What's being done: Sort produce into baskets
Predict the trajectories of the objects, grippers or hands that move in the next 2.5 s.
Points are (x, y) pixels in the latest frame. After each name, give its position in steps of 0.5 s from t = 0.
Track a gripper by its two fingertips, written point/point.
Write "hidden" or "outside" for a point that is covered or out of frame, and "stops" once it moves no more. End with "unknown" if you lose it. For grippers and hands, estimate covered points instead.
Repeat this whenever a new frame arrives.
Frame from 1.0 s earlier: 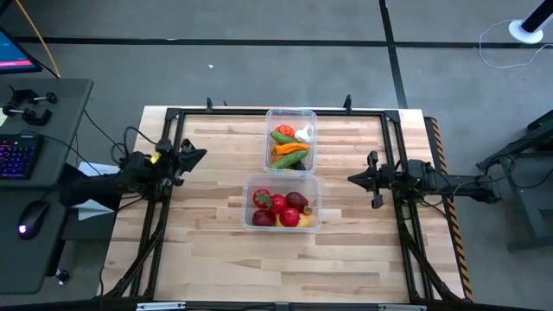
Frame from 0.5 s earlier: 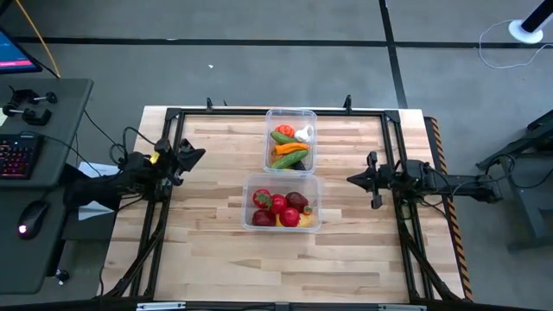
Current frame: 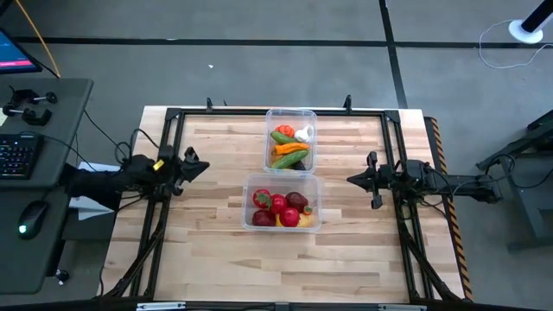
robot's left gripper: (210, 165)/(210, 165) (218, 180)/(218, 180) stops

